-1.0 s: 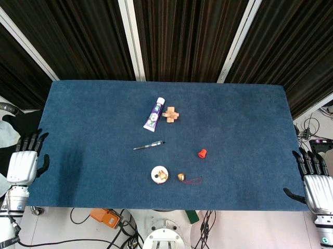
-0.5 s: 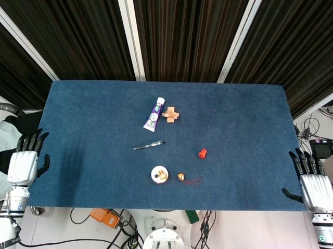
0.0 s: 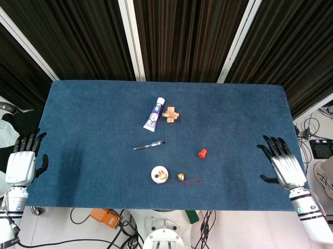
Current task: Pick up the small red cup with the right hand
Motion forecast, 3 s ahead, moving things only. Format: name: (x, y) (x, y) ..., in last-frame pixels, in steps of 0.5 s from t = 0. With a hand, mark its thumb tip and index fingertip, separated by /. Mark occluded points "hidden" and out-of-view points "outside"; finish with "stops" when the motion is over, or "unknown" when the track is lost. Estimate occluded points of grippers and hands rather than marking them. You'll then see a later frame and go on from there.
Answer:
small red cup: (202, 154) (202, 154) (202, 154) (202, 154) (203, 153) (200, 150) (189, 146)
right robot hand: (261, 176)/(258, 146) (227, 160)/(221, 141) (210, 159)/(204, 145) (206, 158)/(201, 147) (203, 158)/(199, 149) (199, 156)/(196, 147) (189, 152)/(186, 143)

